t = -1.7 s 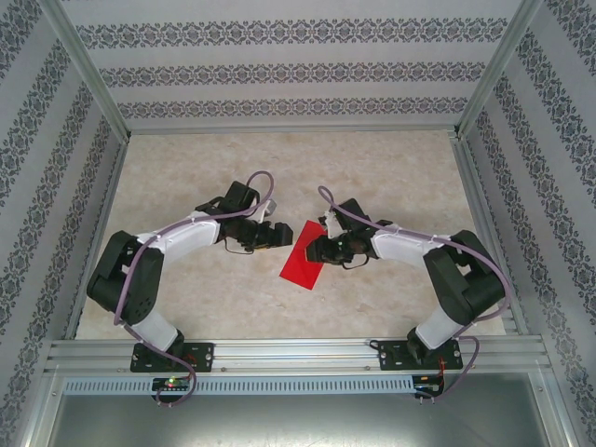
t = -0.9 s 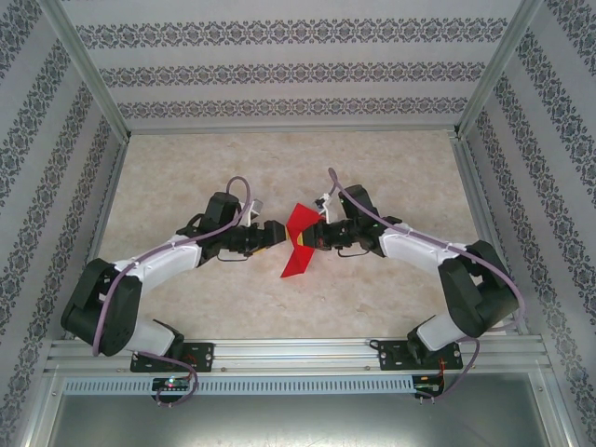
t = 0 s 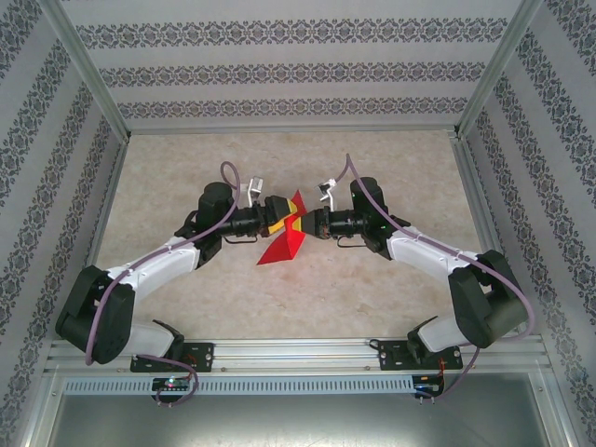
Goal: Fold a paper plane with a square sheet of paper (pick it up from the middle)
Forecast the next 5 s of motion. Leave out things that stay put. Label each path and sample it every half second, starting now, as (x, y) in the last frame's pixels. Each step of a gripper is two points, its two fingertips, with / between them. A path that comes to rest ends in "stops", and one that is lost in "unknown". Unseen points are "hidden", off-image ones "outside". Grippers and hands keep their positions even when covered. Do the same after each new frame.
red paper sheet: (288, 232) (286, 230) (292, 222) (299, 218) (303, 218) (301, 217) (302, 212) (302, 207) (303, 203) (310, 204) (323, 210)
robot's left gripper: (289, 219)/(297, 210) (289, 222)/(299, 212) (294, 220)/(299, 213) (295, 219)/(299, 215) (295, 224)/(297, 222) (295, 221)/(296, 221) (296, 216)/(296, 215) stops
robot's right gripper: (294, 226)/(294, 226) (295, 220)/(295, 220) (299, 221)/(299, 221) (300, 222)/(300, 222) (300, 222)/(300, 222) (308, 218)/(313, 222) (309, 223)/(317, 231) (298, 227)/(303, 233) (301, 227)/(303, 229) (306, 225)/(306, 226) (331, 232)/(331, 232)

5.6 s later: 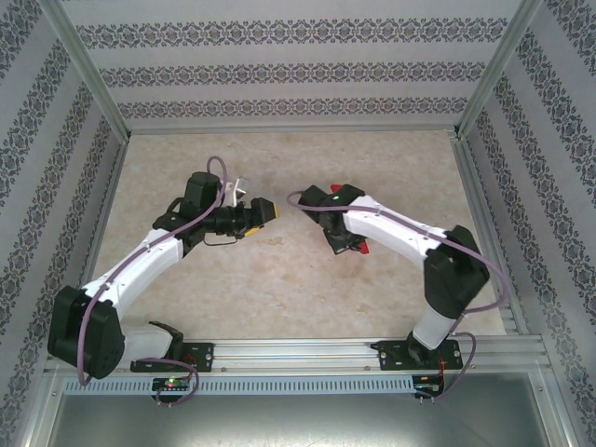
red paper sheet: (346, 221) (329, 235) (316, 247) stops
robot's left gripper: (264, 224)/(279, 215) (242, 235)/(258, 225) (241, 244)/(257, 233) (269, 243)/(282, 238) (299, 248)/(305, 247) (304, 252)/(308, 252) stops
robot's right gripper: (356, 239)/(356, 239) (326, 254)/(331, 250) (299, 267)/(311, 262) (323, 253)/(339, 253) (335, 255)/(350, 258) (336, 255)/(350, 259) (330, 258)/(344, 262) (323, 258)/(336, 263) (318, 256)/(329, 261) (318, 252)/(323, 255) (320, 254)/(322, 255)

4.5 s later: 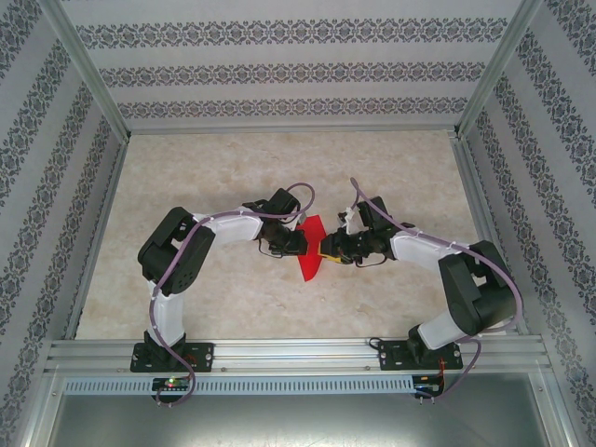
robot's right gripper: (318, 252)/(323, 255) (320, 254)/(322, 255) (322, 259)/(326, 261) (327, 263)/(334, 266) (333, 269)/(337, 272) (328, 261)/(328, 261) (323, 257)/(323, 257) (316, 256)/(316, 256) stops

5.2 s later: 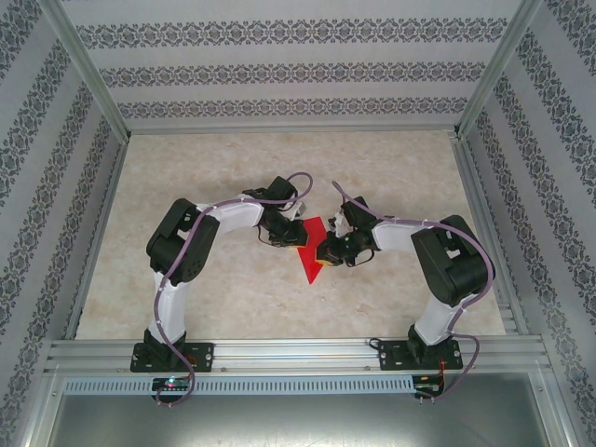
robot's right gripper: (316, 260)/(316, 260) (311, 257)/(312, 257) (310, 256)/(311, 256) stops

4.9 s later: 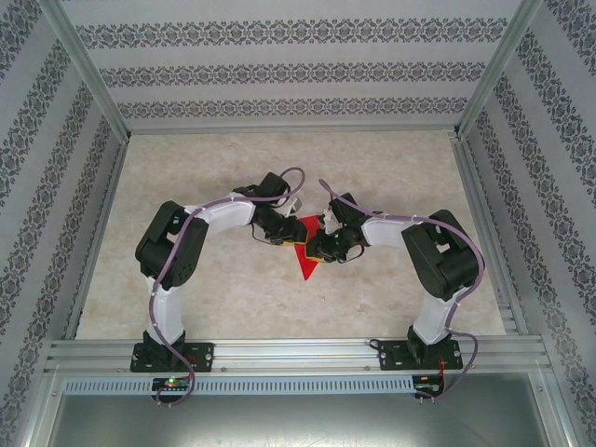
robot's left gripper: (297, 244)/(305, 243) (296, 249)/(303, 248) (297, 252)/(303, 252) stops
robot's right gripper: (306, 256)/(309, 258) (307, 257)/(309, 257) (307, 257)/(309, 257) (307, 257)/(309, 257) (308, 252)/(312, 254) (308, 233)/(312, 234) (312, 238)/(315, 239) stops

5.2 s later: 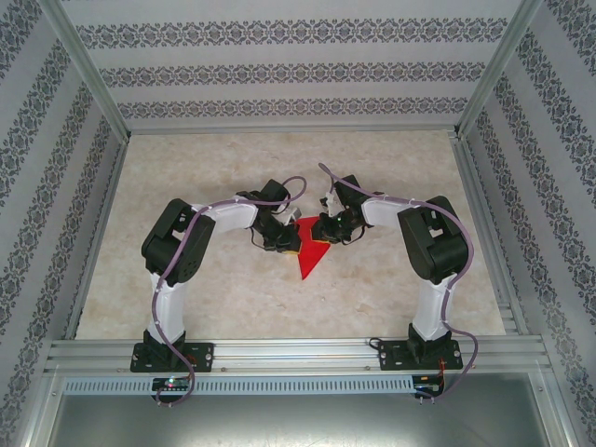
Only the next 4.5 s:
robot's right gripper: (313, 239)/(316, 240) (313, 239)/(316, 240) (315, 233)/(321, 235) (310, 246)/(313, 246) (315, 250)/(317, 251) stops

